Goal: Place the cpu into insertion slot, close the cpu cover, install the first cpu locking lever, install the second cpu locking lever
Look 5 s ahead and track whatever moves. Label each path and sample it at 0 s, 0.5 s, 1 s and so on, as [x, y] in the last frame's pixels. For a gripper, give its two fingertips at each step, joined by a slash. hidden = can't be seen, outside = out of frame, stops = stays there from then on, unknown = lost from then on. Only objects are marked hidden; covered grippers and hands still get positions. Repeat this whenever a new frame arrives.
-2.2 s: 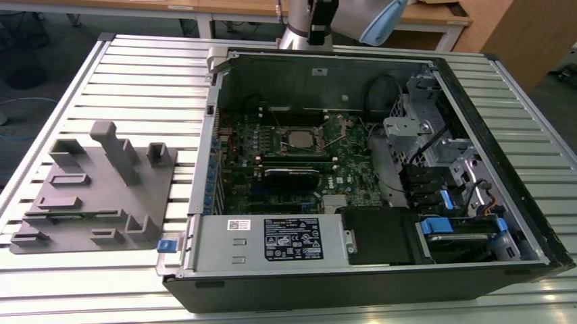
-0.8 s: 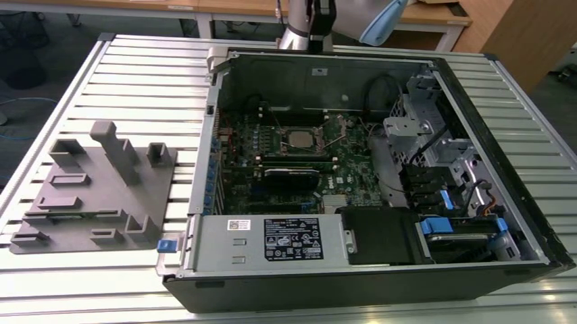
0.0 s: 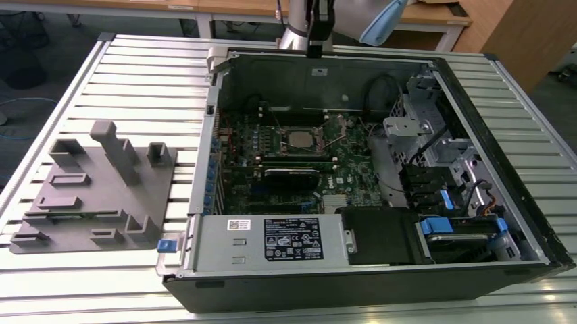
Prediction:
gripper: [313, 71]/[313, 71] [313, 74]/[313, 74] [312, 76]/[312, 76] [312, 78]/[312, 78] [311, 81]/[311, 81] [311, 83]/[311, 83] [311, 85]/[311, 85] [310, 87]/[310, 87] [310, 90]/[310, 90] stops

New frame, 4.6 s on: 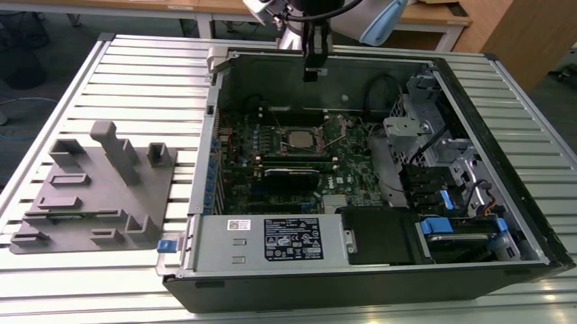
gripper: [310, 92]/[310, 92] [309, 94]/[309, 94] [309, 96]/[309, 96] [308, 99]/[308, 99] [308, 101]/[308, 101] [308, 103]/[308, 103] [307, 105]/[307, 105] [307, 107]/[307, 107] [307, 109]/[307, 109] stops

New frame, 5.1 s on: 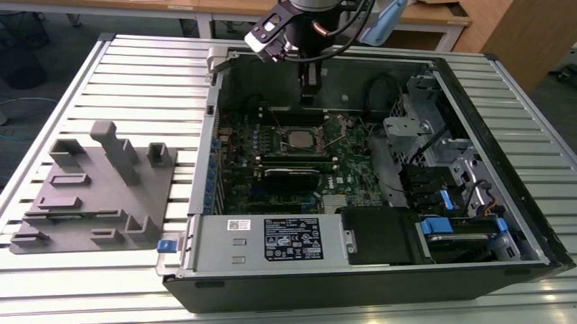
gripper: [306, 113]/[306, 113] [306, 115]/[306, 115] [306, 116]/[306, 116] [305, 118]/[305, 118] [305, 120]/[305, 120] [305, 122]/[305, 122] [304, 123]/[304, 123] [304, 125]/[304, 125] [304, 127]/[304, 127] stops

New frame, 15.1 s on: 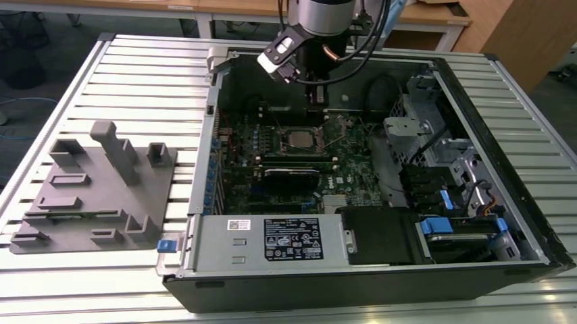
gripper: [311, 126]/[311, 126] [312, 126]/[312, 126] [313, 126]/[313, 126] [318, 126]/[318, 126] [323, 126]/[323, 126] [328, 126]/[328, 126] [333, 126]/[333, 126] [338, 126]/[338, 126] [342, 126]/[342, 126] stops

